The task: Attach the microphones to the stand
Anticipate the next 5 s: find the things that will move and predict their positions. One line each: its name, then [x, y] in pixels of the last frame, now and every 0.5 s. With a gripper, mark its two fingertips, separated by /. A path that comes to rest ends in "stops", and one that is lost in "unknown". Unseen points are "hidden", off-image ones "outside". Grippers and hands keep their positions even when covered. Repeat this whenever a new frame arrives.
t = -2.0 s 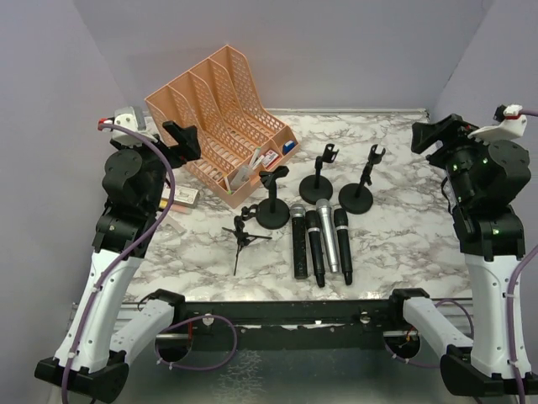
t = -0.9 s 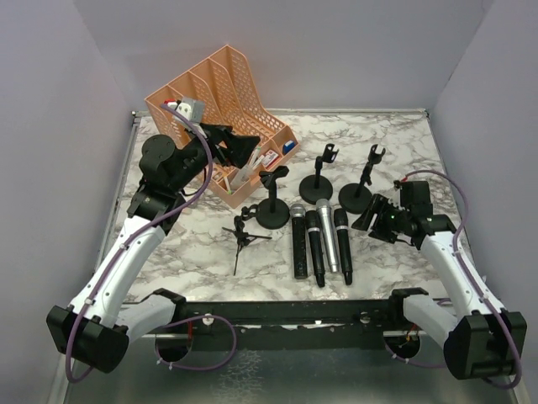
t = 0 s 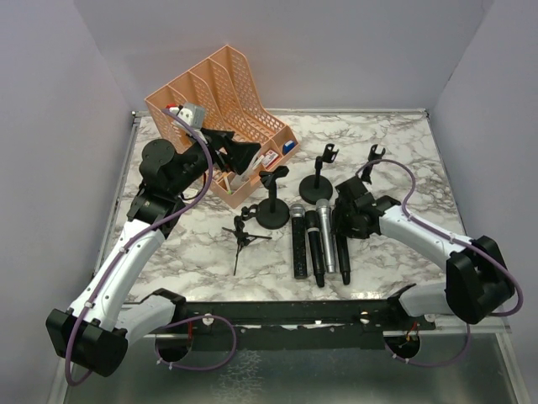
silver microphone: [327, 235] [327, 235] [327, 231] [326, 193] [322, 127] [312, 124] [320, 126] [340, 116] [361, 106] [366, 105] [365, 109]
black microphone with white band: [342, 245] [343, 245] [346, 245] [350, 246] stops
robot's left gripper: [236, 133]/[260, 143] [236, 136]/[260, 146] [235, 136]/[260, 146] [229, 136]/[254, 140] [282, 148]/[297, 158] [309, 153]/[313, 157] [313, 155]/[317, 161] [305, 131]/[324, 149] [322, 126]/[338, 141] [308, 136]/[319, 146] [314, 150]/[323, 160]
robot's right gripper: [333, 231]/[349, 235] [324, 228]/[337, 230] [322, 234]/[331, 234] [325, 190]/[334, 190] [312, 128]/[318, 127] [301, 127]/[305, 126] [305, 111]/[312, 112] [324, 96]/[332, 96] [359, 93]/[371, 96] [367, 97]/[377, 101] [363, 100]/[373, 104]

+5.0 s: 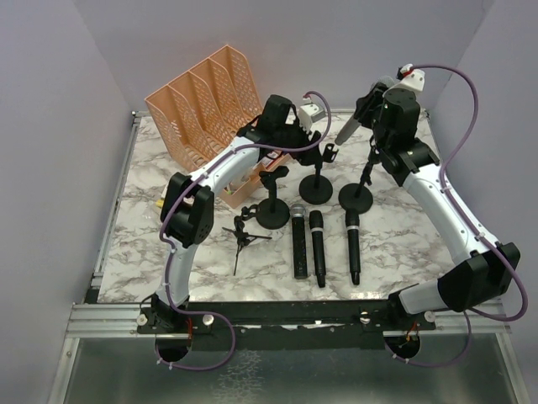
silver microphone: [365, 109] [365, 109] [356, 114] [351, 118] [347, 121] [343, 123] [342, 125] [340, 127] [339, 129] stops
robot's left gripper: [314, 150]/[323, 160] [322, 158]/[325, 163] stops
robot's right gripper: [363, 100]/[373, 104] [360, 100]/[370, 103] [351, 104]/[360, 106] [344, 110]/[353, 112] [337, 112]/[346, 112] [335, 118]/[344, 118] [332, 121]/[340, 122] [332, 124]/[341, 124] stops

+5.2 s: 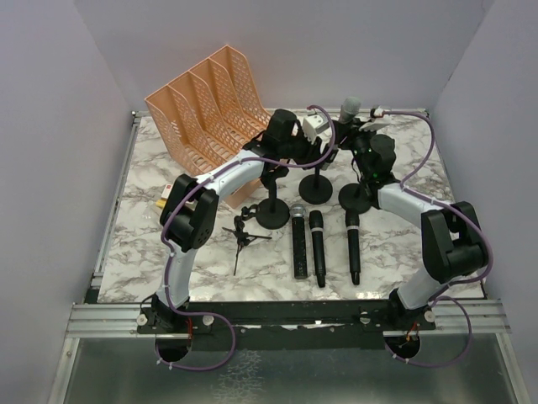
silver microphone: [339, 132] [334, 127] [333, 123] [334, 118] [336, 118] stops
black round-base stand with U-clip: [318, 178] [315, 176] [313, 173] [313, 167] stops
robot's left gripper: [321, 157]/[323, 160] [310, 131]/[324, 142] [290, 116]/[309, 125] [285, 116]/[306, 125] [280, 116]/[305, 127] [276, 111]/[302, 121] [274, 113]/[299, 122] [291, 118]/[315, 128] [303, 124]/[325, 137] [300, 132]/[322, 145] [302, 128]/[324, 142]
robot's right gripper: [331, 125]/[339, 125] [329, 118]/[337, 119] [328, 109]/[337, 111] [332, 104]/[341, 106] [332, 101]/[340, 104] [329, 112]/[349, 120] [347, 127]/[370, 136] [361, 190]/[385, 199] [348, 240]/[364, 245] [346, 243]/[356, 246] [346, 242]/[355, 244]

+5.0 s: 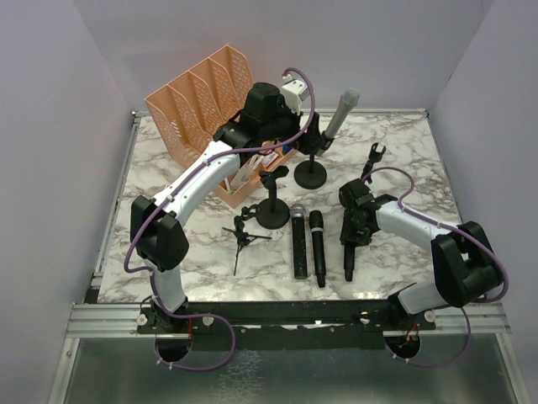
black microphone with white band: [350, 242] [347, 200] [394, 123] [436, 95] [430, 89] [412, 100] [393, 118] [386, 131] [385, 138] [389, 139] [394, 139]
robot's left gripper: [302, 128]/[324, 142] [304, 131]/[325, 144] [324, 128]/[344, 142] [363, 155]/[379, 171] [370, 156]/[380, 164] [372, 159]/[375, 162] [367, 166]/[369, 169] stops
robot's right gripper: [346, 242]/[355, 244] [342, 199]/[351, 200] [389, 115]/[400, 118] [427, 93]/[437, 98] [421, 90]/[431, 95] [405, 96]/[416, 99] [385, 115]/[395, 115] [376, 127]/[386, 126] [378, 133]/[389, 132] [387, 136]/[397, 137] [386, 135]/[396, 137]

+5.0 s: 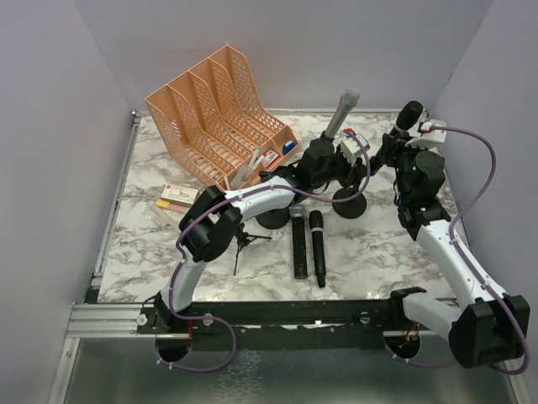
black microphone with white band: [393, 139] [398, 136] [398, 136] [391, 142] [389, 143] [388, 144] [388, 145] [389, 145] [386, 139] [382, 131] [382, 128]
black round-base stand with U-clip: [355, 190] [354, 190] [354, 190] [353, 190] [353, 190] [352, 190] [351, 191] [351, 191] [351, 188] [350, 182] [349, 178]
robot's left gripper: [364, 168]/[366, 171] [364, 167]/[366, 170] [363, 167]/[366, 170] [363, 167]/[365, 170] [362, 167]/[365, 170] [362, 168]/[364, 171] [362, 168]/[364, 171] [362, 169]/[364, 172] [359, 166]/[365, 174] [334, 134]/[353, 149] [290, 122]/[316, 135]
robot's right gripper: [386, 136]/[395, 137] [390, 135]/[398, 139] [385, 138]/[393, 142] [377, 148]/[385, 151] [374, 148]/[382, 152] [377, 147]/[385, 152] [366, 157]/[383, 167] [370, 151]/[388, 162] [374, 145]/[383, 148] [371, 130]/[380, 134] [366, 122]/[383, 129]

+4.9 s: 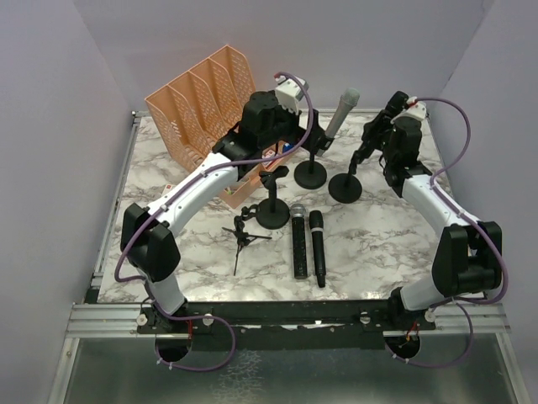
black round-base stand with spring clamp: [272, 202] [272, 202] [272, 202] [272, 202] [272, 202] [272, 195] [271, 180] [287, 154] [282, 173] [283, 166] [284, 158]
robot's left gripper: [298, 117]/[323, 130] [261, 126]/[287, 140] [260, 134]/[283, 151] [250, 159]/[272, 174] [238, 169]/[261, 177] [236, 166]/[260, 173] [237, 164]/[260, 171] [259, 160]/[278, 172] [285, 175]/[288, 181] [291, 174]/[292, 176] [291, 162]/[292, 163]
robot's right gripper: [367, 124]/[382, 130] [367, 127]/[387, 134] [344, 157]/[363, 158] [298, 224]/[317, 222] [271, 201]/[286, 196] [266, 188]/[270, 186] [269, 169]/[274, 167] [287, 142]/[291, 140] [281, 162]/[284, 159] [280, 150]/[293, 145] [276, 145]/[285, 144]

